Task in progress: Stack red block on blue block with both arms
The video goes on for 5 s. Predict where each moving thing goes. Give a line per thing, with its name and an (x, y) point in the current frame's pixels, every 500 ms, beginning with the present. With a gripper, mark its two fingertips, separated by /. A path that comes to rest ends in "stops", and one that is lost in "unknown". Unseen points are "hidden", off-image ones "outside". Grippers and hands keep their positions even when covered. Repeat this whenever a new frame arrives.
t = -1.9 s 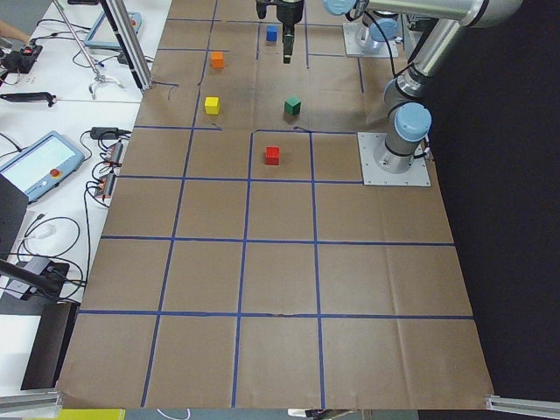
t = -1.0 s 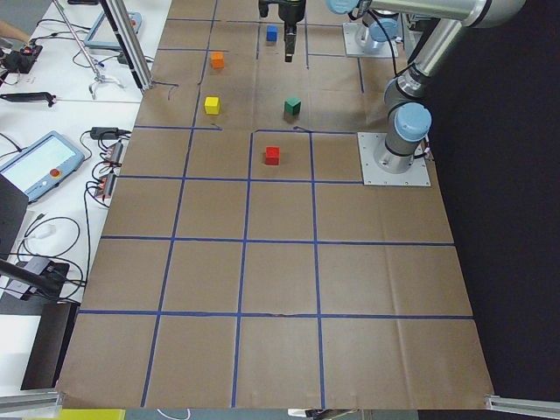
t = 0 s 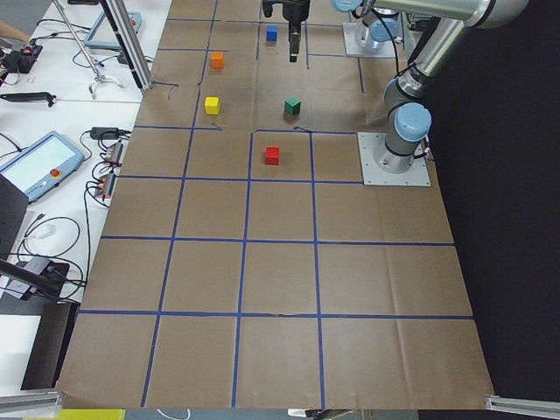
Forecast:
red block: (272, 156) (272, 156) (272, 156) (272, 156) (272, 156) (272, 156) (272, 156) (272, 156) (269, 138) (264, 119) (259, 102)
robot's left gripper: (293, 63)/(292, 46) (290, 84)/(291, 67) (281, 128)/(283, 110) (270, 147)/(275, 129) (264, 159)/(268, 141) (269, 163)/(271, 145) (271, 166)/(272, 148) (271, 164)/(271, 152) (267, 151)/(266, 141) (257, 108)/(256, 98) (246, 82)/(246, 74)

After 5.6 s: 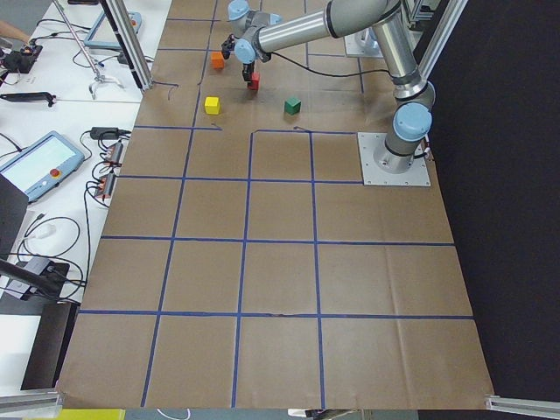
robot's left gripper: (248, 90)/(250, 82) (248, 91)/(250, 83) (246, 85)/(248, 71) (250, 67)/(252, 53) (270, 62)/(275, 45) (281, 76)/(284, 57) (276, 70)/(280, 53) (277, 65)/(284, 50) stops
robot's right gripper: outside outside outside outside outside (253, 21)/(255, 12) (250, 54)/(252, 43) (248, 81)/(250, 68) (250, 90)/(252, 77) stops

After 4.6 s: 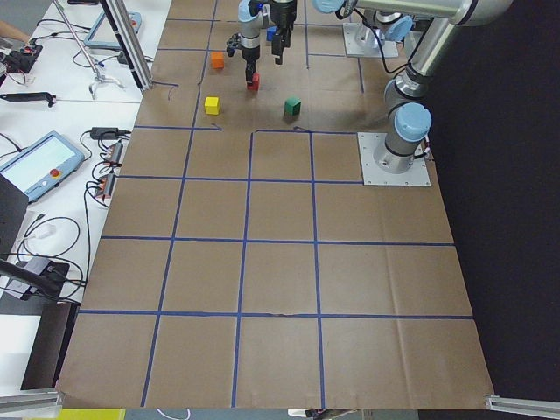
red block: (253, 81) (253, 81) (251, 76) (249, 58) (249, 43) hidden hidden hidden (271, 16) (271, 19) (271, 22)
robot's right gripper: (248, 90)/(250, 78) (248, 89)/(250, 81) (246, 85)/(248, 78) (244, 66)/(246, 59) (247, 37)/(248, 30) (259, 13)/(260, 6) (269, 4)/outside (270, 16)/(270, 9) (266, 24)/(266, 18) (267, 29)/(267, 23) (265, 32)/(265, 26)

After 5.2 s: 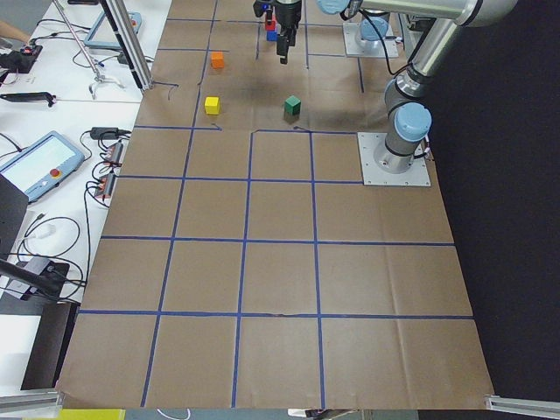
robot's right gripper: (264, 32)/(264, 26) (264, 33)/(264, 27) (265, 32)/(264, 26) (265, 33)/(265, 26) (266, 33)/(266, 27) (266, 33)/(267, 27) (266, 32)/(267, 26) (266, 32)/(267, 22) (266, 22)/(266, 11) (264, 3)/outside outside

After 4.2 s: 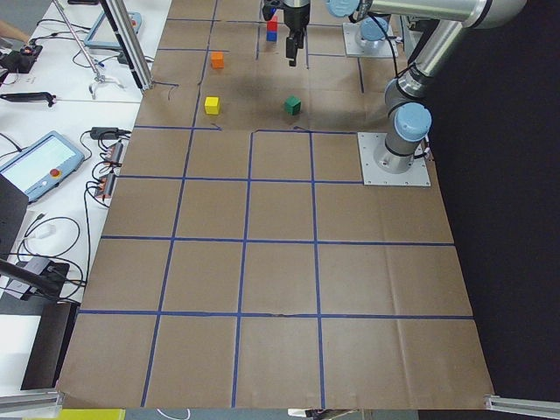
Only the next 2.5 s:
robot's right gripper: (266, 13)/(266, 2) outside outside stops

